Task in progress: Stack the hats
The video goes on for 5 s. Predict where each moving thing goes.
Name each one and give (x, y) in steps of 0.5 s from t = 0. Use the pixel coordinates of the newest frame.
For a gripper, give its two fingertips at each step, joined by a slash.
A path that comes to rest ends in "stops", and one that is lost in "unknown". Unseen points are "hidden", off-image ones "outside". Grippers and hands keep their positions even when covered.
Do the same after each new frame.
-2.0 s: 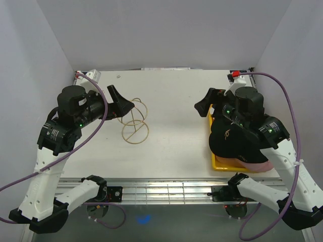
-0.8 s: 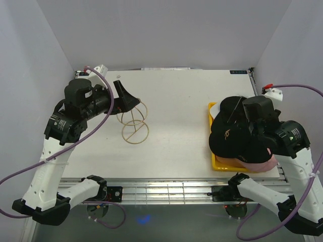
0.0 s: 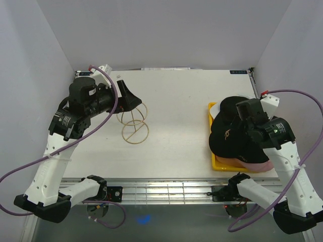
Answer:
black cap with gold logo: (239, 141) (238, 140) (240, 136) (227, 115) (191, 95) (151, 88) (133, 99) (132, 108) (133, 114) (134, 120) (133, 118)
robot's left gripper: (126, 102)/(141, 100) (127, 104)/(141, 102) (127, 105)/(141, 103) (127, 96)/(142, 91) (120, 58)/(130, 50) (109, 49)/(116, 40) (104, 52)/(111, 43) (105, 61)/(113, 51) (103, 88)/(111, 75) (102, 108)/(111, 94) (102, 114)/(111, 101)
robot's right gripper: (240, 124)/(259, 133) (243, 127)/(253, 132) (246, 121)/(249, 123) (232, 100)/(236, 101) (190, 75)/(192, 75) (151, 65)/(153, 65) (132, 79)/(133, 80) (130, 89)/(130, 89) (129, 92)/(130, 92) (129, 95)/(132, 96) (130, 96)/(135, 96)

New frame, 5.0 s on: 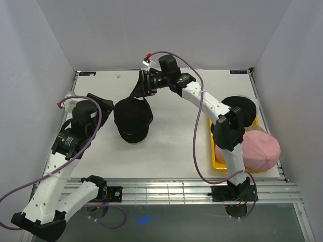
pink cap: (248, 150) (248, 150) (248, 150) (248, 150) (248, 150) (247, 151) (245, 143) (242, 133) (235, 122) (216, 107) (188, 100)
robot's left gripper: (102, 114)/(111, 101) (102, 115)/(111, 103) (106, 108)/(116, 97) (118, 99)/(128, 90) (121, 99)/(132, 91) (122, 101)/(133, 93) (123, 103)/(134, 95) (123, 105)/(135, 97) (132, 103)/(144, 97) (146, 102)/(157, 98) (150, 103)/(161, 99)
robot's right gripper: (130, 96)/(135, 96) (133, 91)/(140, 92) (158, 88)/(168, 89) (220, 119)/(233, 126) (248, 129)/(261, 138) (248, 138)/(263, 146) (252, 135)/(252, 135) (248, 118)/(248, 118) (244, 107)/(244, 107) (227, 92)/(227, 92) (194, 86)/(194, 86)

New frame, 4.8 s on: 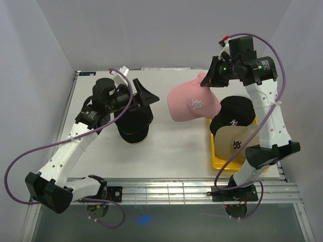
pink cap: (194, 99) (176, 103) (170, 103) (167, 106) (165, 108) (152, 98) (140, 90) (128, 89) (127, 91) (128, 97) (129, 102)
robot's left gripper: (148, 102)/(159, 98) (152, 104)/(162, 100) (153, 106)/(162, 102) (153, 107)/(160, 105) (159, 108)/(159, 108) (145, 97)/(145, 97) (127, 91)/(127, 91) (116, 97)/(116, 97) (115, 97)/(115, 97) (118, 100)/(118, 100) (120, 107)/(120, 107)
robot's right gripper: (202, 84)/(202, 84) (182, 88)/(182, 88) (175, 87)/(175, 87) (173, 92)/(173, 92) (170, 94)/(171, 94) (174, 87)/(188, 87) (168, 97)/(179, 100) (149, 105)/(158, 109) (136, 104)/(145, 111) (137, 108)/(145, 115) (137, 116)/(146, 121)

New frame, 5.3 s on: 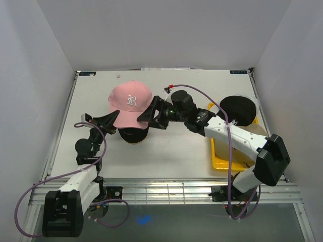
pink cap: (130, 104) (131, 107) (131, 109) (130, 110) (130, 110) (131, 110) (132, 110) (132, 111) (136, 114) stops
robot's left gripper: (120, 111)/(120, 111) (118, 114)/(118, 114) (119, 116)/(119, 116) (118, 116)/(118, 116) (119, 118)/(117, 117) (121, 122)/(116, 116) (121, 125)/(116, 119) (122, 130)/(118, 122) (122, 131)/(120, 126) (122, 134)/(120, 130) (122, 138)/(120, 131)
robot's right gripper: (137, 119)/(146, 124) (137, 122)/(146, 127) (137, 127)/(145, 131) (141, 129)/(144, 131) (142, 131)/(143, 132) (142, 132)/(142, 132) (142, 133)/(142, 133) (143, 134)/(143, 134) (144, 134)/(144, 134) (146, 130)/(147, 130) (147, 117)/(149, 117)

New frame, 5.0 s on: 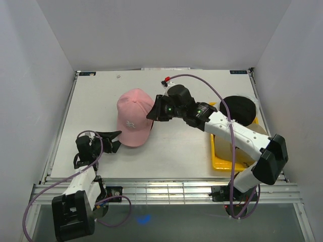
robot's left gripper: (122, 140)/(120, 132) (121, 146)/(120, 136) (119, 146)/(120, 136) (119, 146)/(120, 136) (123, 144)/(125, 135) (120, 136)/(122, 127) (112, 129)/(115, 118) (117, 106)/(123, 96) (153, 103)/(164, 97) (152, 111)/(163, 107) (155, 112)/(166, 109)
robot's right gripper: (147, 116)/(149, 116) (148, 114)/(150, 114) (142, 103)/(146, 103) (138, 102)/(145, 100) (137, 101)/(145, 98) (138, 100)/(145, 98) (139, 97)/(148, 94) (172, 94)/(184, 93) (219, 124)/(234, 130) (239, 136)/(254, 147) (249, 142)/(259, 152)

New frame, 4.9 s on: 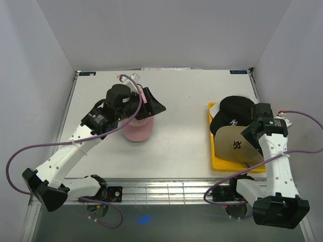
tan cap: (243, 145) (242, 142) (235, 123) (214, 103) (179, 99) (147, 96) (139, 101) (136, 105) (135, 110) stops
robot's left gripper: (155, 111)/(165, 108) (156, 113)/(167, 111) (160, 118)/(171, 115) (160, 113)/(171, 110) (150, 103)/(163, 97) (111, 95)/(122, 85) (109, 100)/(121, 89) (107, 104)/(118, 93) (105, 105)/(116, 94) (105, 107)/(117, 96) (106, 107)/(117, 96)
robot's right gripper: (249, 140)/(263, 153) (249, 141)/(249, 141) (247, 118)/(247, 118) (225, 98)/(225, 98) (189, 83)/(189, 83) (155, 89)/(155, 89) (143, 94)/(143, 94) (137, 99)/(138, 98) (130, 102)/(134, 100) (127, 105)/(135, 100) (126, 107)/(136, 100)

